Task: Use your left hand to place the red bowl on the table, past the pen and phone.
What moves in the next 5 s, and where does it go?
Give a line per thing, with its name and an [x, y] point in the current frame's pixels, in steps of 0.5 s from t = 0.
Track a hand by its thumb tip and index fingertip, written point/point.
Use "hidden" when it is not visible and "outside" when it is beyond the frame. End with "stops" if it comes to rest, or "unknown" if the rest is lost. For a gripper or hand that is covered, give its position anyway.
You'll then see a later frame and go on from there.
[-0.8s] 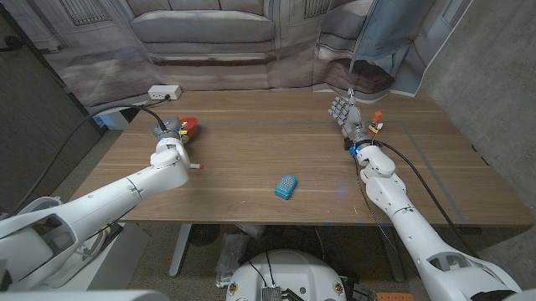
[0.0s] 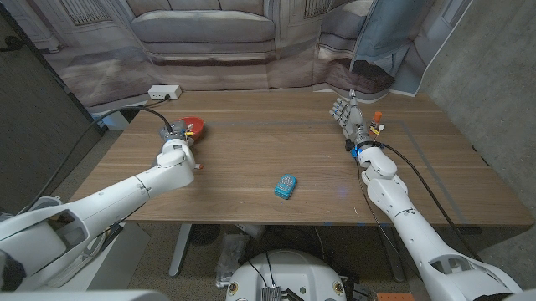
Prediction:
left robot hand: [186, 128]/[178, 128] [184, 129]/[176, 129] [183, 130]/[174, 130] [183, 130]/[174, 130] [183, 130]/[174, 130] [183, 130]/[174, 127] [187, 130]/[176, 122] [195, 126]/[184, 112] [206, 119]/[196, 106] [218, 113]/[207, 99] [230, 107]/[220, 94]

